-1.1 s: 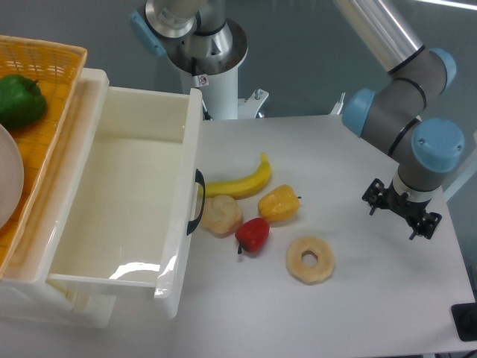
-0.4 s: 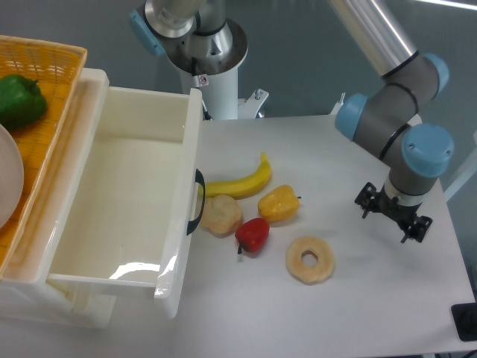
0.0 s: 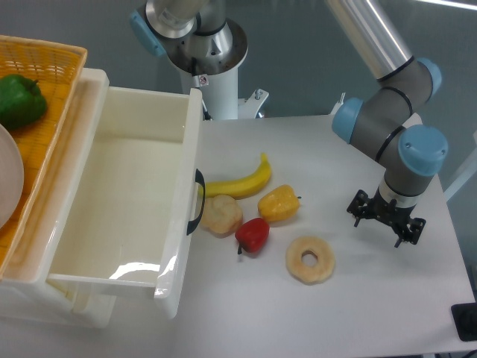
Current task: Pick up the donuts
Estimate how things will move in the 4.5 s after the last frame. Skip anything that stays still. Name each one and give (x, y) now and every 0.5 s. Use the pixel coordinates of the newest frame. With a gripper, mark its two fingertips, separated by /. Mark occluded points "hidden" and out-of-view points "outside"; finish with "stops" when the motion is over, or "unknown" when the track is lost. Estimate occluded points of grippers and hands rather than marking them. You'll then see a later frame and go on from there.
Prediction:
tan ring donut: (310, 260) (310, 260) (310, 260) (310, 260) (310, 260) (312, 261) (322, 263) (349, 258) (379, 243) (396, 233)
gripper: (397, 244)/(361, 224) (381, 253)/(341, 246) (367, 259)/(328, 255) (351, 263)/(312, 258) (349, 263)/(310, 258) (344, 263)/(319, 259) (337, 264)/(331, 263) (369, 259)/(369, 259) (392, 248)/(392, 248) (419, 235)/(419, 235)

